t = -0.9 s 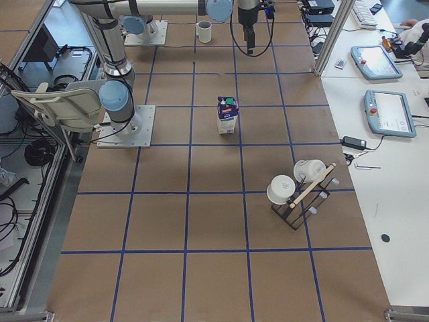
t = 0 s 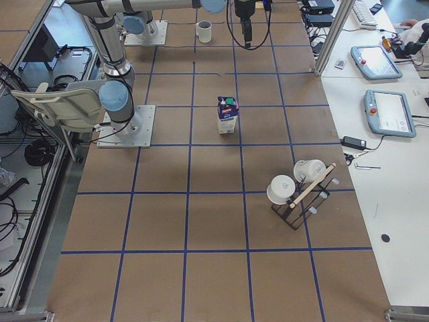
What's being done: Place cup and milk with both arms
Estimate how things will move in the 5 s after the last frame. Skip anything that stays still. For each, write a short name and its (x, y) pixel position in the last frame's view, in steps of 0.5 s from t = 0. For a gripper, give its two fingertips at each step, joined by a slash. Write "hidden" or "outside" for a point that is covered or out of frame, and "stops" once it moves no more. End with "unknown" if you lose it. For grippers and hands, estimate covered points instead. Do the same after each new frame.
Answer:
white mug: (204, 32) (204, 32) (204, 32) (204, 32) (204, 32) (204, 32) hidden hidden hidden (206, 66) (206, 66)
blue and white milk carton: (227, 115) (227, 115) (227, 115) (227, 115) (227, 115) (227, 115) (227, 115) (228, 114) (231, 112) (234, 109) (231, 94)
left gripper: outside outside outside outside outside (208, 33)/(208, 29) (210, 45)/(210, 42) (214, 48)/(214, 44) (218, 37)/(218, 34) (222, 27)/(222, 23) outside
right gripper: (248, 48)/(247, 43) (249, 55)/(248, 50) (249, 62)/(249, 56) (246, 77)/(245, 71) (241, 95)/(241, 89) (237, 111)/(236, 105) (232, 111)/(231, 104) (230, 110)/(230, 103) (232, 106)/(232, 100) (234, 103)/(234, 97) (231, 87)/(231, 82)

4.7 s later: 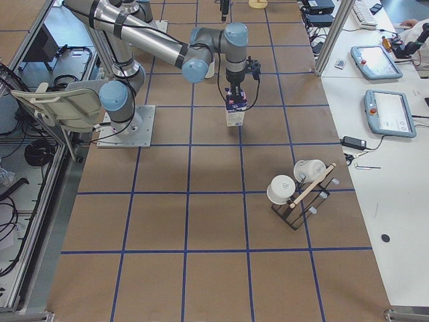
blue and white milk carton: (235, 108) (228, 84) (221, 68) (218, 70) (214, 70) (211, 70) stops
right gripper: (235, 101)/(235, 96) (227, 76)/(227, 71) (220, 59)/(220, 55) (215, 63)/(215, 58) (211, 63)/(211, 58) (209, 62)/(209, 58) (207, 63)/(207, 58) (213, 61)/(213, 55) (229, 53)/(228, 48) (239, 47)/(238, 42) (241, 45)/(240, 40)

